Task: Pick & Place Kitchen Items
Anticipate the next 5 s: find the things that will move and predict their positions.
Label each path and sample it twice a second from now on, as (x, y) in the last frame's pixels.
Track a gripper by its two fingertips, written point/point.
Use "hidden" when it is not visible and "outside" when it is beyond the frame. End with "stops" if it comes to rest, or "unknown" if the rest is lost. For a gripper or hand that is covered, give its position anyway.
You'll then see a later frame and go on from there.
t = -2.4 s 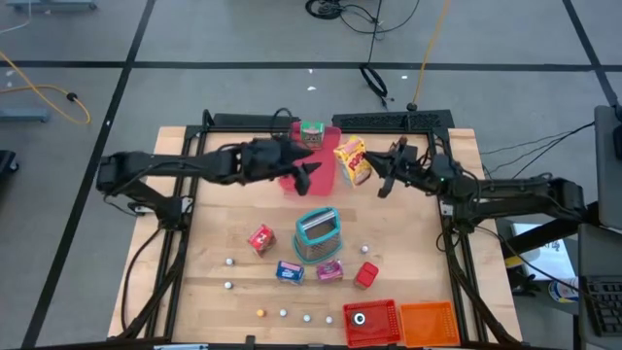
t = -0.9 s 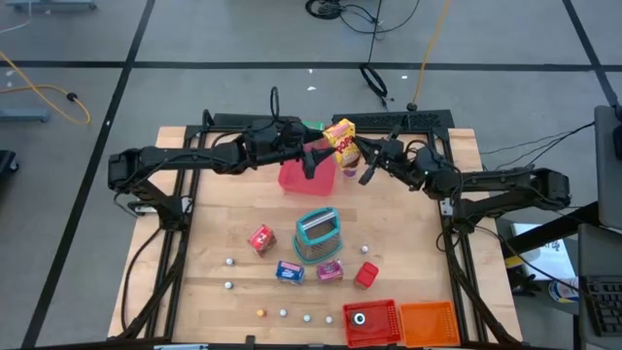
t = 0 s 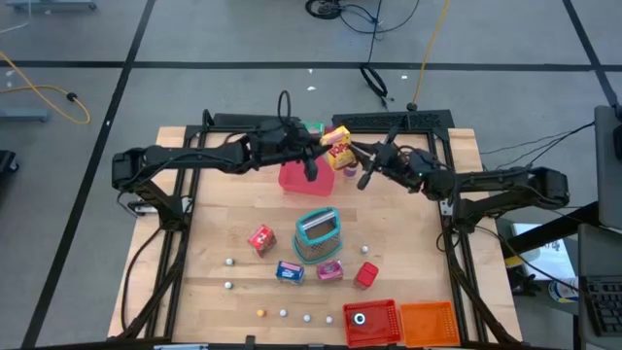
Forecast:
yellow snack box: (339, 148) (335, 145) (330, 143) (326, 140) (326, 137) (326, 134) (327, 134) (327, 140) (327, 147) (327, 154) (324, 165)
robot's left gripper: (330, 142)/(331, 144) (320, 138)/(321, 140) (314, 135)/(316, 137) (320, 138)/(322, 139) (320, 132)/(323, 133) (321, 131)/(324, 132) (322, 131)/(325, 133) (323, 132)/(331, 138) (327, 141)/(334, 147) (329, 149)/(336, 155) (327, 147)/(337, 157)
robot's right gripper: (348, 145)/(350, 143) (351, 154)/(355, 147) (351, 156)/(355, 150) stops

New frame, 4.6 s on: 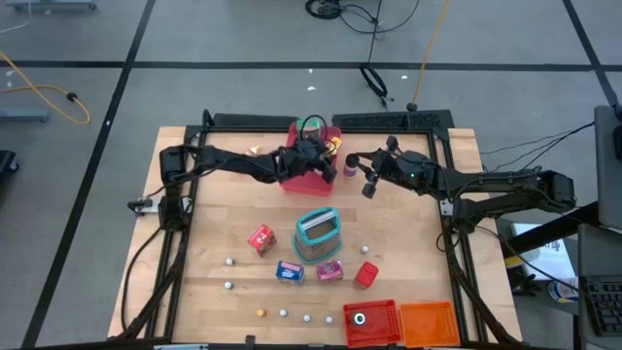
yellow snack box: (328, 156) (323, 167) stops
robot's left gripper: (329, 148)/(336, 156) (326, 144)/(336, 155) (315, 137)/(326, 148) (310, 140)/(320, 152) stops
robot's right gripper: (353, 160)/(356, 154) (356, 157)/(359, 151) (381, 144)/(386, 140) (386, 148)/(391, 145) (389, 154)/(394, 151) (383, 149)/(387, 145) (393, 152)/(398, 149) (394, 158)/(399, 155) (396, 158)/(396, 158) (396, 155)/(396, 155) (395, 157)/(400, 153)

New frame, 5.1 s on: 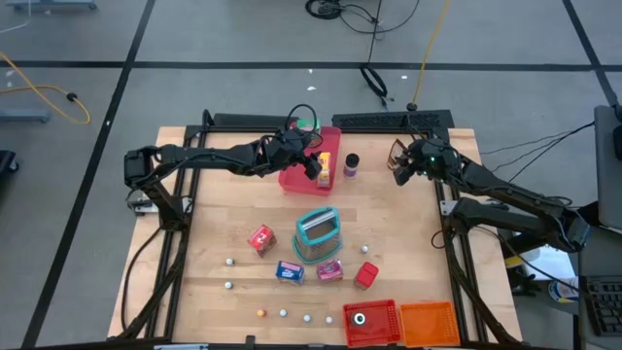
small brown packet: (398, 155) (398, 155) (398, 155) (398, 155) (398, 155) (398, 155) (399, 155) (399, 156) (397, 160) (394, 163) (387, 189)
robot's right gripper: (395, 157)/(402, 152) (395, 158)/(405, 152) (391, 161)/(399, 157) (393, 159)/(393, 159) (393, 154)/(393, 154) (393, 155)/(402, 148) (399, 159)/(411, 152) (397, 160)/(406, 155) (402, 157)/(402, 157) (397, 164)/(397, 164) (393, 189)/(393, 189)

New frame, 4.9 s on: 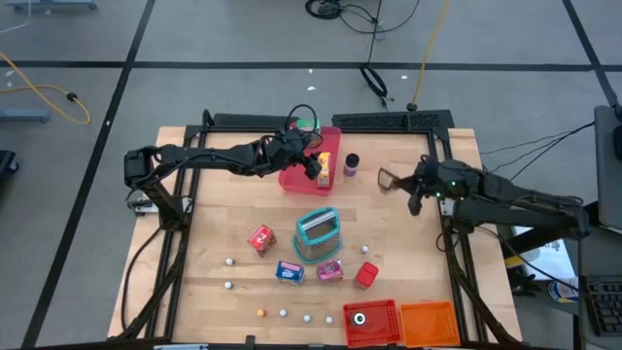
small brown packet: (388, 181) (385, 222) (399, 271) (411, 303) (413, 309) (414, 314) stops
robot's right gripper: (394, 183)/(394, 183) (394, 220)/(394, 220) (410, 267)/(410, 267) (424, 299)/(424, 299) (427, 310)/(427, 310) (425, 311)/(425, 311) (426, 312)/(426, 312) (421, 309)/(419, 306) (427, 321)/(420, 312) (416, 285)/(412, 275) (397, 248)/(396, 234)

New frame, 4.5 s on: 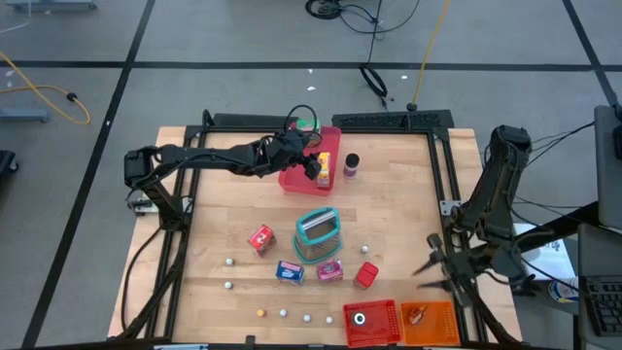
purple bottle with black cap: (351, 165) (351, 165) (351, 165) (351, 165) (351, 165) (351, 165) (351, 165) (351, 165) (351, 165) (352, 164) (362, 180)
robot's right gripper: (416, 285)/(412, 275) (397, 248)/(396, 234) (383, 212)/(388, 197) (376, 189)/(385, 175) (373, 179)/(381, 167) (366, 174)/(373, 163) (359, 169)/(368, 158) (350, 169)/(358, 156) (344, 164)/(352, 153) (346, 164)/(352, 155) (355, 179)/(360, 168)

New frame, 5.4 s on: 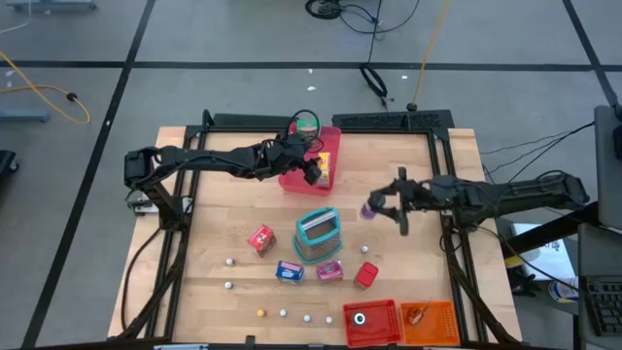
purple bottle with black cap: (372, 205) (391, 241) (410, 277) (428, 298) (438, 310) (433, 311) (427, 311) (423, 308) (425, 311) (429, 317) (431, 319)
robot's right gripper: (370, 208)/(371, 195) (391, 255)/(385, 240) (413, 284)/(405, 269) (445, 308)/(433, 293) (444, 318)/(432, 303) (438, 322)/(427, 308) (430, 321)/(421, 306) (424, 313)/(417, 299) (425, 314)/(416, 297) (431, 322)/(421, 307) (434, 310)/(424, 295)

